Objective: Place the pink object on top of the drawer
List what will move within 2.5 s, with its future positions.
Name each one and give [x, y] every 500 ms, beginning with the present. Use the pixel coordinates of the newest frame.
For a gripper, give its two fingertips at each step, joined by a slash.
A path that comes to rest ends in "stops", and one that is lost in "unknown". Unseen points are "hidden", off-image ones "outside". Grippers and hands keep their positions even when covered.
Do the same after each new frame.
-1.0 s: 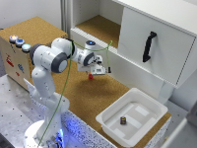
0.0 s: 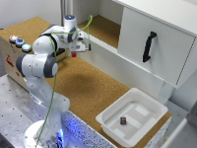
small pink block: [74, 54] [61, 42] [53, 35] hidden hidden hidden
gripper: [77, 50]/[72, 51] [64, 38]/[59, 38] [55, 31]/[51, 32] [50, 31]/[46, 33] [49, 28]/[41, 30] [47, 25]/[37, 28]

